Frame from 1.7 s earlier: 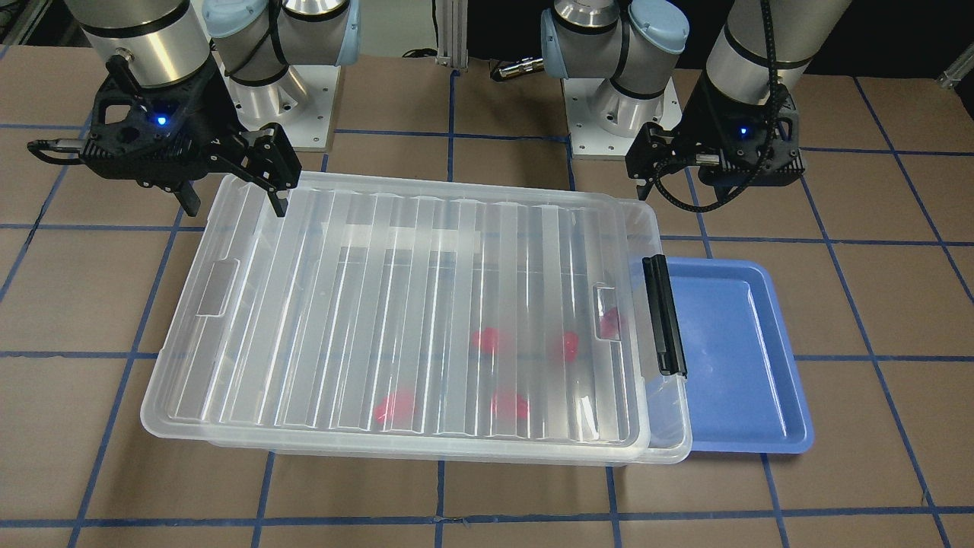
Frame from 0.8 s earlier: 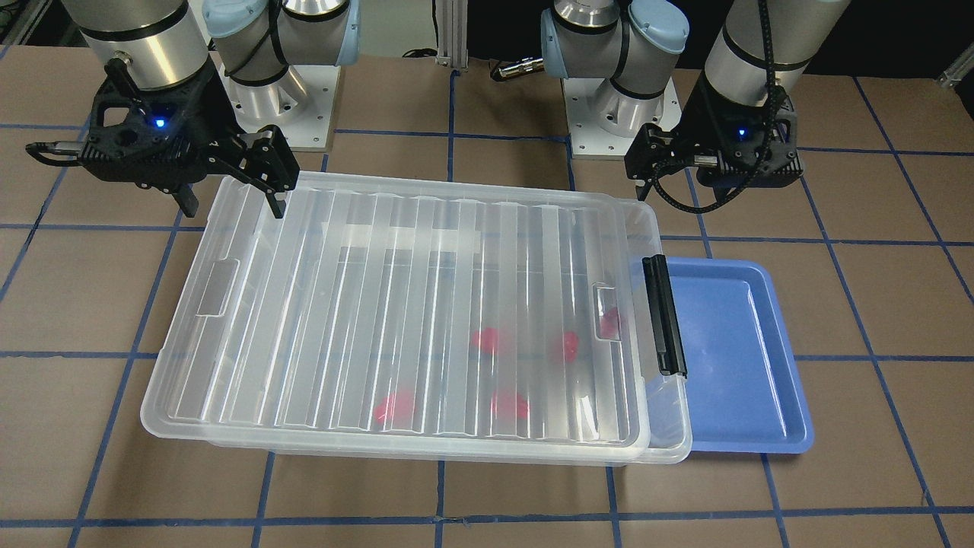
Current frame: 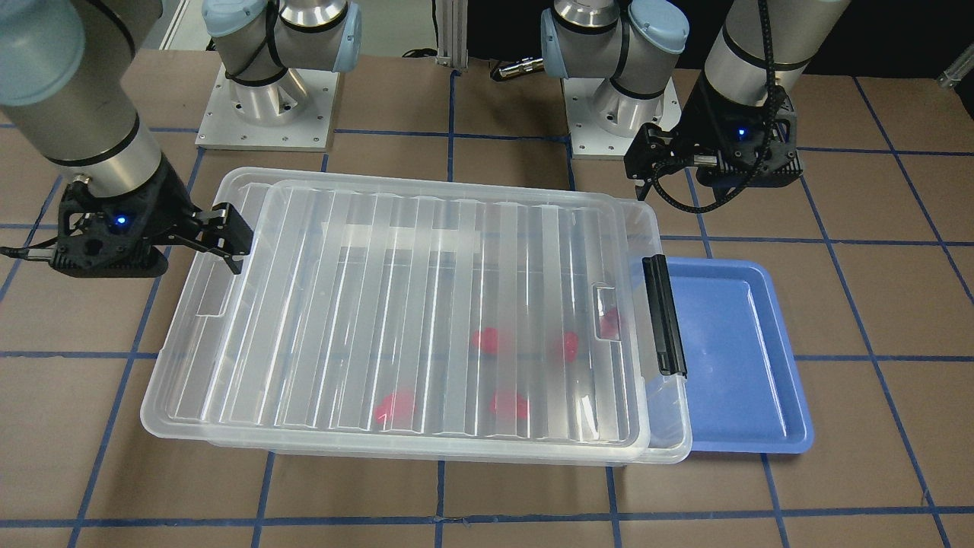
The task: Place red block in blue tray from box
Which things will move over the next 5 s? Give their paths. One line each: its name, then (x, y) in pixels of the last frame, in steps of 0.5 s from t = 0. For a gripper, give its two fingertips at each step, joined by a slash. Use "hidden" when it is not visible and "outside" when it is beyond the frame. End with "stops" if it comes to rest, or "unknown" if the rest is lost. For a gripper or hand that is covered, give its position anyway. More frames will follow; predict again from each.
clear plastic box lid: (412, 307) (403, 307) (393, 306) (381, 306) (365, 305) (348, 304) (332, 304) (316, 303) (309, 302) (301, 301) (292, 300)
robot's left gripper: (712, 196)/(642, 196) (710, 197)/(640, 197) (711, 198)/(641, 198) (711, 199)/(641, 199) (710, 200)/(641, 201) (711, 207)/(641, 207) (710, 216)/(641, 217) (708, 225)/(639, 226) (685, 251)/(618, 251) (645, 284)/(580, 281) (624, 303)/(564, 300)
robot's right gripper: (238, 263)/(163, 265) (202, 280)/(131, 280) (194, 281)/(124, 283) (168, 281)/(97, 283) (154, 282)/(82, 283) (133, 281)/(61, 280) (120, 279)/(46, 280) (99, 275)/(26, 273) (91, 274)/(18, 273) (86, 275)/(12, 274) (76, 274)/(2, 274)

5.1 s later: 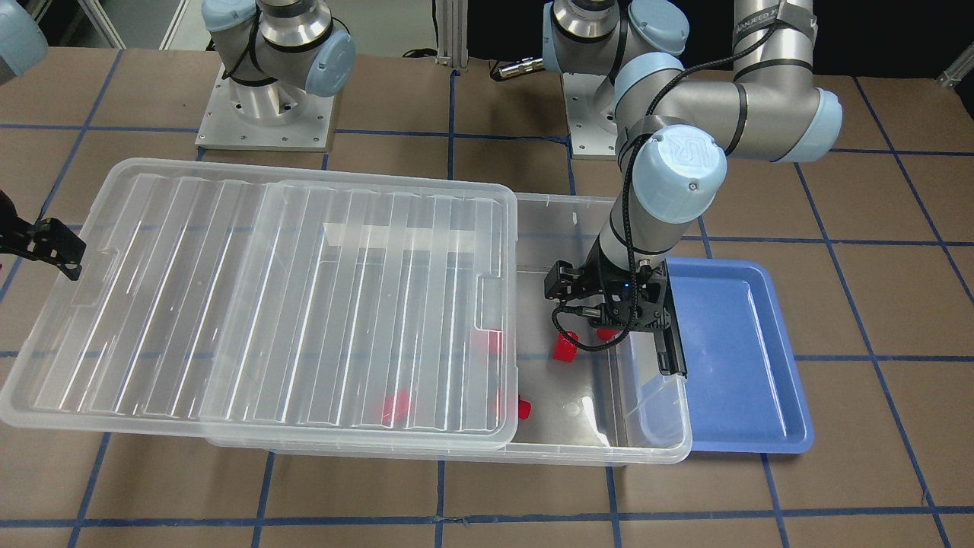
red block: (566, 347) (566, 347) (566, 347) (566, 347) (566, 347) (566, 348) (564, 351) (580, 338) (608, 316) (636, 294) (667, 290)
robot's left gripper: (621, 308)/(562, 305) (612, 320)/(555, 317) (602, 333)/(547, 329) (597, 340)/(542, 336) (595, 343)/(541, 339) (589, 346)/(543, 342) (572, 347)/(556, 346) (574, 346)/(558, 344) (584, 324)/(567, 323) (614, 286)/(596, 285) (711, 273)/(692, 274)
robot's right gripper: (72, 273)/outside (66, 273)/outside (41, 268)/outside (81, 223)/outside (197, 199)/(118, 190) (242, 193)/(165, 184) stops

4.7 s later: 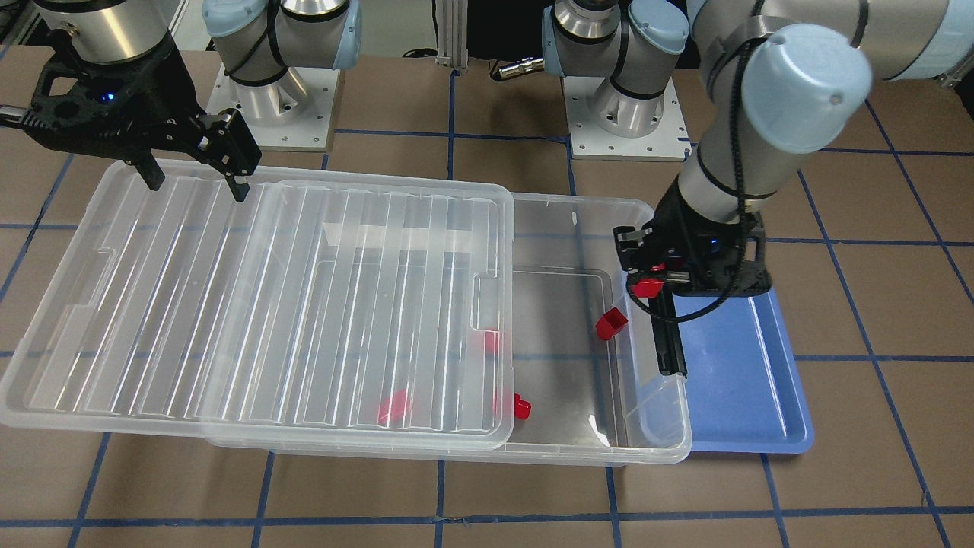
red block: (648, 285) (683, 295) (717, 305) (751, 315) (742, 324) (731, 334) (723, 341) stops
robot's left gripper: (653, 278)/(634, 278) (757, 272)/(738, 273) (779, 287)/(762, 287) (763, 312)/(747, 311) (747, 327)/(732, 326) (737, 336)/(722, 335) (733, 339)/(716, 338) (758, 340)/(721, 337) (815, 318)/(755, 314) (818, 271)/(746, 269) (762, 237)/(688, 234)
robot's right gripper: (239, 193)/(162, 184) (240, 193)/(163, 184) (241, 193)/(164, 184) (241, 193)/(163, 184) (239, 195)/(161, 186) (208, 201)/(129, 192) (96, 204)/(10, 200) (9, 227)/outside (1, 258)/outside (35, 268)/outside (51, 273)/outside

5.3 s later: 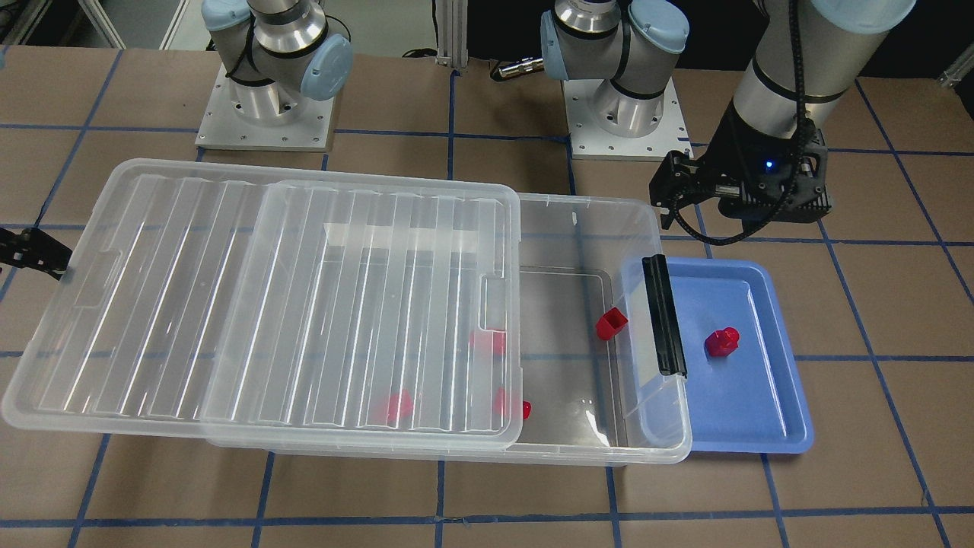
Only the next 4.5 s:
clear plastic box lid: (295, 300) (320, 302) (348, 304) (376, 306) (403, 308) (410, 309) (418, 310) stops
robot's left gripper: (741, 228)/(667, 223) (725, 212)/(653, 205) (717, 209)/(647, 202) stops
robot's right gripper: (65, 276)/outside (95, 279)/(27, 281) (122, 283)/(54, 285) (144, 284)/(76, 287) (175, 284)/(107, 289) (193, 285)/(125, 290) (193, 287)/(125, 292) (157, 268)/(79, 272) (168, 200)/(83, 202) (256, 190)/(174, 189)

